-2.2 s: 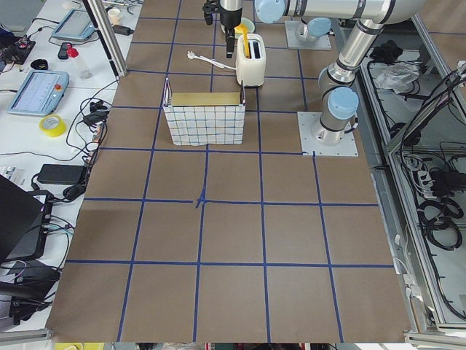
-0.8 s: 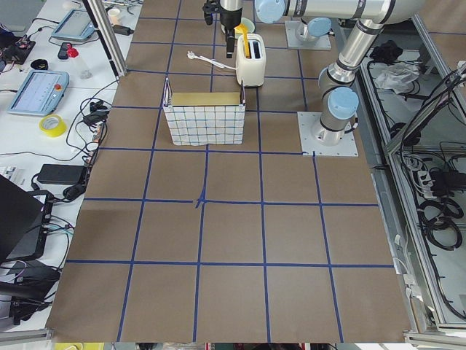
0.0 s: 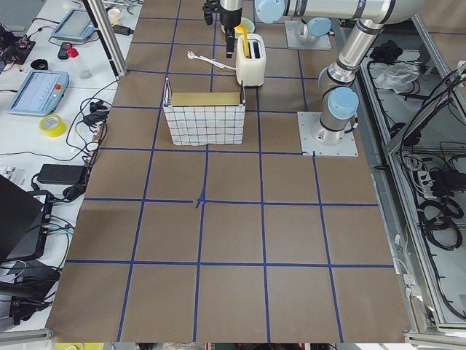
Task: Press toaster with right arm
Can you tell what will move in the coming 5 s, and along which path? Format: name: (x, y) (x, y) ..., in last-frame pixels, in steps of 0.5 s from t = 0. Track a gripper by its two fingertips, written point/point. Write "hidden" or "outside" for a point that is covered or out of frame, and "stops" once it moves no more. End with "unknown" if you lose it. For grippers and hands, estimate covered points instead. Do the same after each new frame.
right gripper: outside outside (247, 16)/(248, 16) (248, 20)/(249, 20) (248, 25)/(249, 25) (248, 28)/(250, 28) (248, 30)/(250, 30) (249, 32)/(250, 32) (249, 33)/(250, 33) (249, 35)/(250, 35) (249, 37)/(250, 37)

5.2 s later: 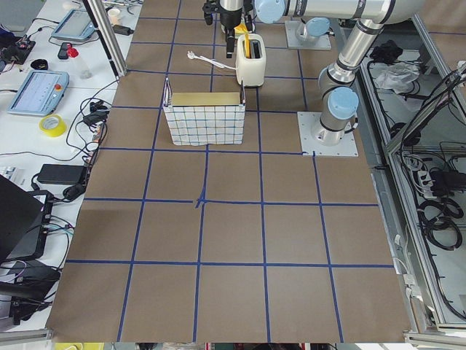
right gripper: (249, 38)/(250, 38) (248, 41)/(249, 41) (246, 43)/(248, 43) (243, 39)/(245, 39) (240, 33)/(242, 33) (238, 26)/(239, 26) (236, 20)/(237, 20) outside outside outside outside

